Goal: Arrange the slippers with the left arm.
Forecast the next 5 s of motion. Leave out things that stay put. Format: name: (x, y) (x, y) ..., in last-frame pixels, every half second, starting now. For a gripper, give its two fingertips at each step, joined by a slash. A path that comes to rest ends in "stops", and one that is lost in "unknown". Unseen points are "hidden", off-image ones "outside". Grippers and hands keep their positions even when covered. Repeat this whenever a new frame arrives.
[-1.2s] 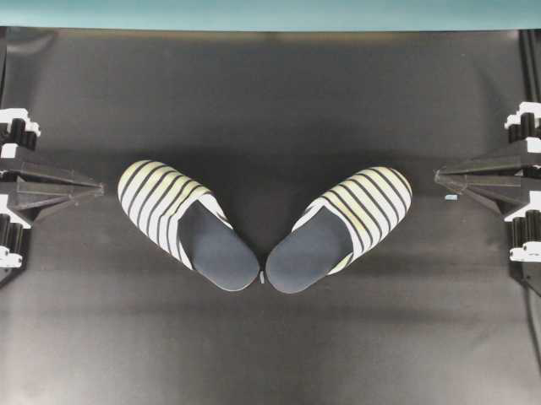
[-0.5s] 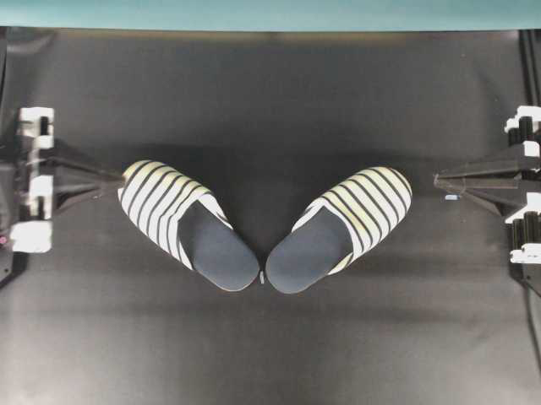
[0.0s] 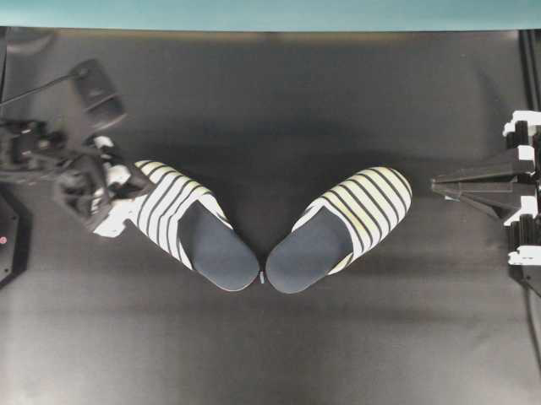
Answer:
striped slipper: (186, 224) (186, 224) (186, 224) (188, 225) (200, 223) (212, 222) (223, 220) stops
robot's left gripper: (149, 176)/(152, 180) (173, 179)/(187, 197) (166, 185)/(200, 219) (175, 186)/(193, 205) (225, 168)/(227, 174) (235, 178)/(237, 184) (232, 193)/(233, 198) (229, 173)/(238, 220) (279, 166)/(270, 219) (363, 187)/(337, 233) (364, 201)/(344, 227)
robot's right gripper: (438, 189)/(438, 181) (439, 192)/(439, 184) (443, 194)/(442, 186) (444, 195)/(443, 188) (444, 196)/(443, 188) stops

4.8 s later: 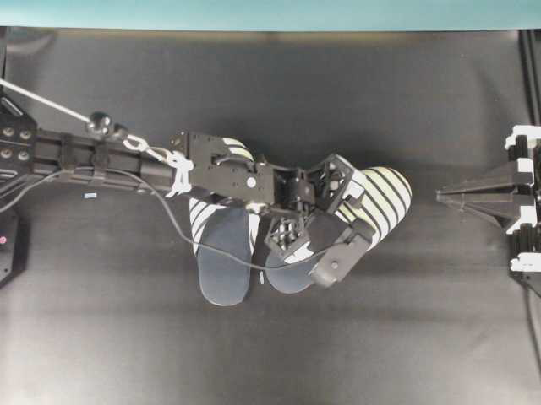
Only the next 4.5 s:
striped slipper: (341, 229) (338, 232) (335, 218) (303, 210) (292, 214) (291, 221) (295, 219) stops
robot's left gripper: (363, 197)/(334, 235) (355, 214)/(352, 218) (348, 184)/(347, 190) (301, 181)/(302, 186) (299, 184)/(299, 189) (300, 191)/(301, 200) (297, 160)/(305, 207) (294, 163)/(301, 210) (284, 157)/(289, 212) (260, 157)/(263, 214)

